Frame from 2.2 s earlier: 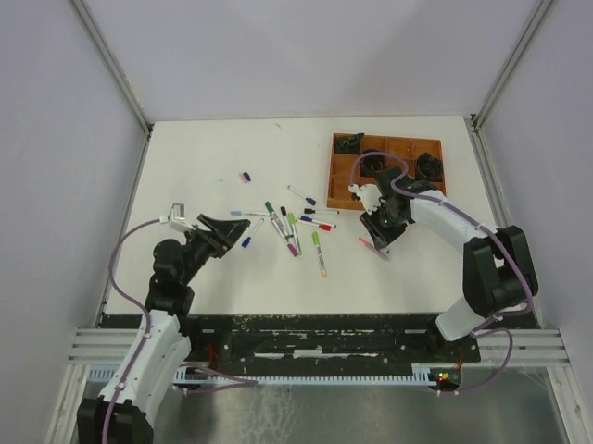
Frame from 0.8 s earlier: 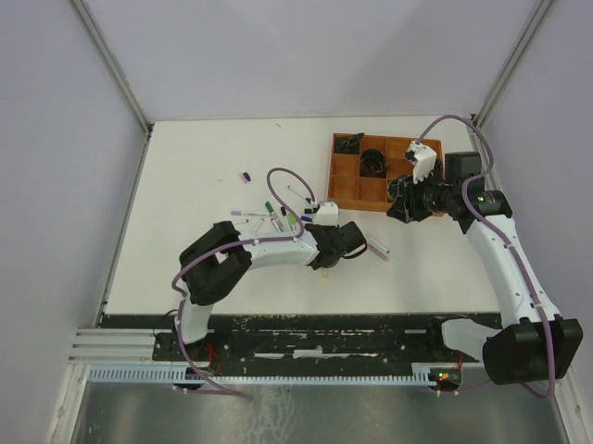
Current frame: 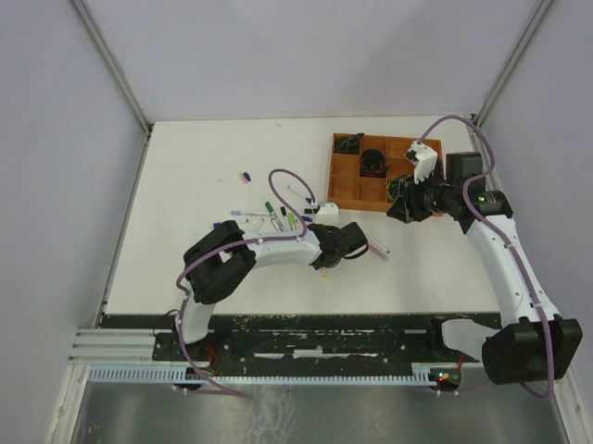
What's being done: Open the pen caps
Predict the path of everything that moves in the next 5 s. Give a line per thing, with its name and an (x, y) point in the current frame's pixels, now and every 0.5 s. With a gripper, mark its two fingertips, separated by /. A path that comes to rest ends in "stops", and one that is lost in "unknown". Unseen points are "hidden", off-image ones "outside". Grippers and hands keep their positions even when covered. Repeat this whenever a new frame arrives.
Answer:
white pen with orange end: (320, 256) (319, 254) (323, 236) (327, 226) (333, 222) (340, 219) (344, 222) (347, 229) (348, 237) (346, 239) (347, 242)
light green pen cap: hidden hidden (323, 207) (324, 202) (328, 198) (333, 194) (333, 201) (334, 211) (334, 221) (331, 225) (270, 177)
robot's left gripper: (315, 252)/(322, 252) (319, 252)/(319, 252) (326, 228)/(326, 228) (325, 224)/(325, 224) (331, 210)/(331, 210) (340, 213)/(340, 213) (328, 214)/(342, 213) (308, 211)/(325, 210) (334, 215)/(343, 216) (338, 213)/(339, 213) (265, 155)/(265, 155)
robot's right gripper: (388, 212)/(395, 208) (388, 213)/(395, 209) (381, 215)/(388, 211) (360, 222)/(365, 218) (342, 231)/(345, 223) (335, 234)/(337, 229) (337, 235)/(337, 235) (347, 241)/(347, 241) (348, 252)/(348, 252) (348, 250)/(348, 250) (347, 255)/(347, 255)

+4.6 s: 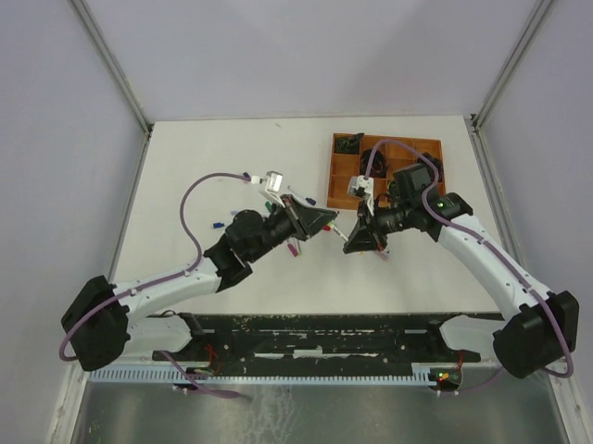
white pen with orange end: (346, 239) (347, 243) (349, 237) (349, 237) (349, 237) (349, 237) (352, 237) (364, 242) (370, 249) stops
light green pen cap: (330, 225) (258, 168) (232, 186) (234, 183) (236, 181) stops
robot's left gripper: (332, 209)/(333, 209) (257, 157)/(257, 157) (232, 185)/(232, 185) (235, 188)/(235, 188) (237, 183)/(239, 181) (236, 183)/(240, 179) (234, 181)/(239, 176) (262, 190)/(272, 186) (254, 225)/(269, 221) (252, 231)/(265, 226) (254, 232)/(266, 228)
robot's right gripper: (345, 247)/(345, 247) (348, 253)/(348, 253) (352, 247)/(352, 247) (353, 247)/(353, 247) (352, 247)/(352, 247) (352, 247)/(352, 247) (354, 247)/(354, 247) (372, 250)/(372, 250) (378, 257)/(378, 257) stops

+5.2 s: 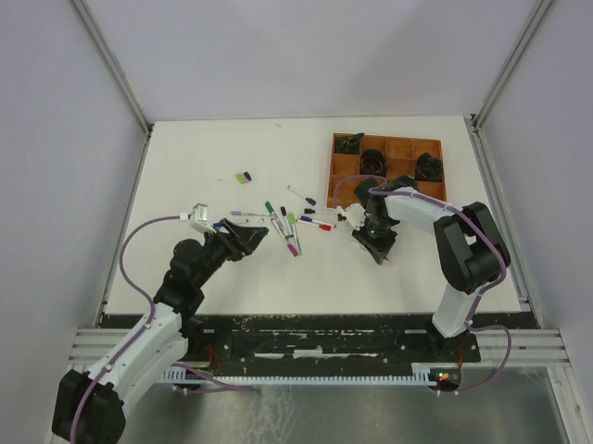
white pen with magenta tip: (284, 238) (284, 238) (284, 238) (284, 238) (284, 238) (284, 238) (282, 240) (281, 239) (277, 237) (302, 250) (335, 267)
magenta pen cap: (293, 251) (293, 251) (293, 251) (293, 251) (293, 251) (293, 251) (289, 253) (287, 252) (280, 252) (296, 267) (321, 277)
robot's left gripper: (254, 233)/(266, 229) (255, 234)/(267, 229) (263, 241)/(275, 236) (270, 247)/(285, 241) (277, 236)/(288, 231) (277, 240)/(285, 237) (278, 240)/(285, 238) (280, 239)/(282, 238) (271, 235)/(273, 235) (304, 249)/(305, 249) (338, 267)/(338, 268)
robot's right gripper: (378, 262)/(380, 260) (379, 263)/(381, 260) (378, 261)/(381, 258) (376, 251)/(379, 248) (379, 244)/(382, 241) (379, 243)/(382, 240) (379, 243)/(382, 240) (379, 243)/(382, 240) (377, 244)/(380, 241) (364, 250)/(368, 238) (367, 277)/(361, 251)

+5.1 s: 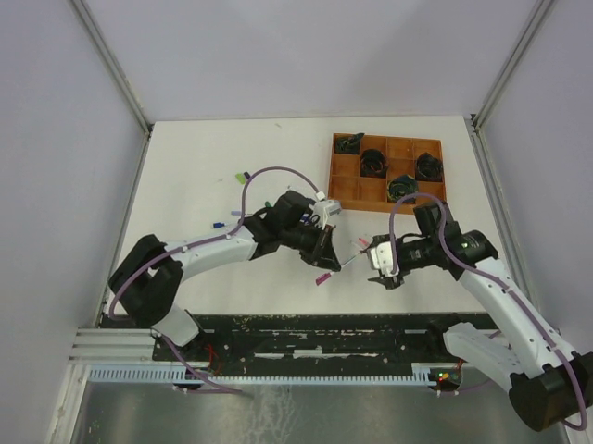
white pen with magenta tip: (338, 268) (356, 278) (359, 280) (360, 281) (359, 279) (353, 264) (348, 248) (346, 241) stops
magenta pen cap: (323, 278) (338, 286) (342, 288) (343, 289) (340, 286) (335, 265) (330, 243) (328, 233) (323, 230) (283, 206) (236, 192)
robot's left gripper: (339, 268)/(340, 269) (356, 278)/(356, 279) (360, 280)/(361, 281) (359, 278)/(362, 281) (341, 268)/(348, 278) (307, 239)/(317, 247) (317, 240)/(323, 239) (328, 230)/(330, 229) (332, 227)/(332, 226) (276, 194)/(276, 194) (226, 190)/(226, 188)
robot's right gripper: (367, 278)/(361, 253) (366, 283)/(359, 268) (364, 280)/(361, 274) (364, 279)/(363, 278) (363, 278)/(362, 276) (358, 265)/(358, 264) (350, 249)/(350, 247) stops

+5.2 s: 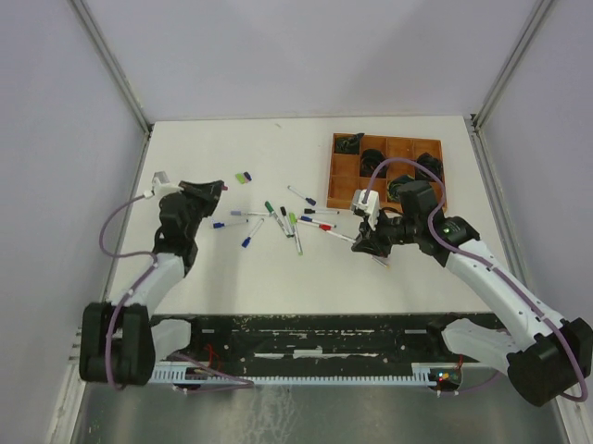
white pen with magenta tip: (348, 239) (350, 239) (351, 239) (351, 239) (356, 244) (366, 249) (365, 251) (363, 254) (362, 259) stops
magenta pen cap: (221, 188) (232, 179) (235, 181) (237, 183) hidden hidden (236, 184) stops
robot's left gripper: (221, 185)/(222, 183) (232, 177)/(233, 176) (235, 184)/(236, 182) (234, 185)/(239, 179) (227, 181)/(234, 173) (260, 199)/(270, 194) (261, 233)/(271, 230) (265, 240)/(274, 236) (270, 243)/(279, 240) (282, 263)/(292, 261) (290, 250)/(301, 249)
robot's right gripper: (352, 246)/(353, 244) (354, 245)/(354, 244) (355, 245)/(355, 243) (355, 245)/(355, 244) (361, 252)/(361, 250) (372, 256)/(372, 255) (368, 257)/(369, 256) (368, 259)/(369, 258) (369, 262)/(371, 259) (368, 261)/(371, 258) (366, 249)/(369, 246)

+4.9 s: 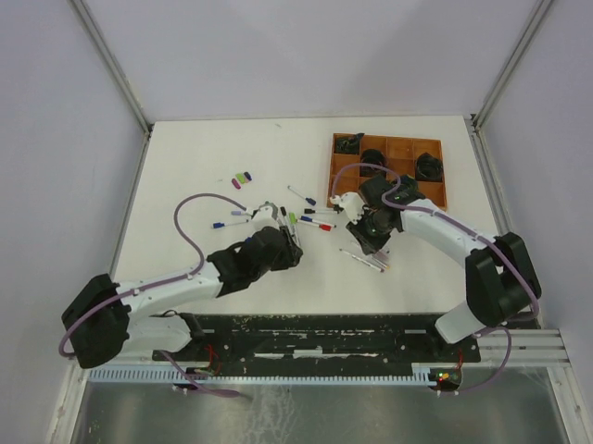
white pen with green cap and green end: (296, 234) (296, 234) (296, 234) (296, 234) (296, 234) (296, 234) (296, 234) (293, 233) (307, 226) (327, 216) (326, 215)
robot's left gripper: (289, 253)/(300, 251) (294, 242)/(304, 242) (297, 239)/(304, 239) (292, 241)/(299, 241) (291, 241)/(297, 241) (293, 239)/(298, 239) (295, 238)/(298, 238) (292, 241)/(294, 241) (299, 232)/(301, 232) (329, 224)/(330, 224) (323, 224)/(324, 225)
robot's right gripper: (366, 252)/(368, 249) (382, 227)/(385, 224) (381, 228)/(384, 225) (381, 228)/(385, 225) (381, 228)/(385, 225) (381, 229)/(384, 226) (381, 229)/(384, 226) (380, 229)/(383, 226) (365, 233)/(368, 230) (345, 231)/(348, 218) (350, 236)/(350, 216)

